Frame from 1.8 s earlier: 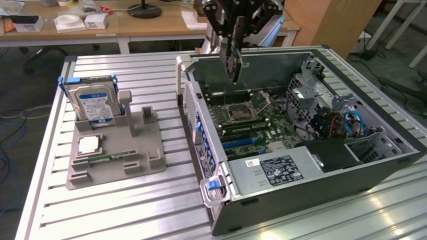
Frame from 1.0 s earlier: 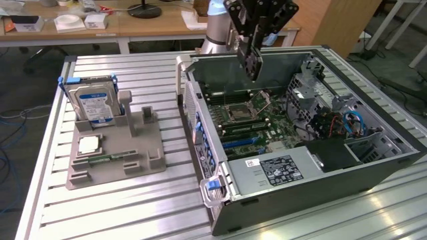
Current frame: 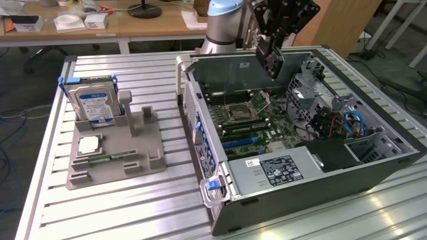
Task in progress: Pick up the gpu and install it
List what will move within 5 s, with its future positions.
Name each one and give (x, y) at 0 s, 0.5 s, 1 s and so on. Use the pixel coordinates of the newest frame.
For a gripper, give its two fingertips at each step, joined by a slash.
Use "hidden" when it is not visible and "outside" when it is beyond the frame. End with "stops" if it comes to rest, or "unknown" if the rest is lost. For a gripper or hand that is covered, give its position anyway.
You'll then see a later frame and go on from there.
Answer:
graphics card: (268, 54) (275, 53) (276, 53) (277, 53) (276, 53) (274, 53) (272, 53) (271, 52) stops
gripper: (273, 52)/(266, 52) (282, 51)/(275, 51) (283, 51)/(276, 51) (283, 51)/(276, 51) (282, 51)/(276, 52) (282, 51)/(275, 52) stops

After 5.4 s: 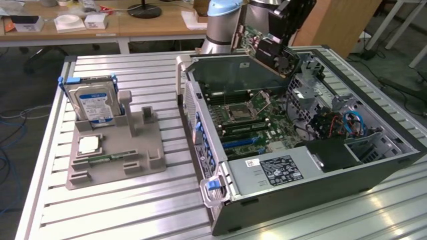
graphics card: (268, 52) (267, 52) (266, 52) (265, 52) (264, 52) (263, 53) (262, 53) (262, 53) stops

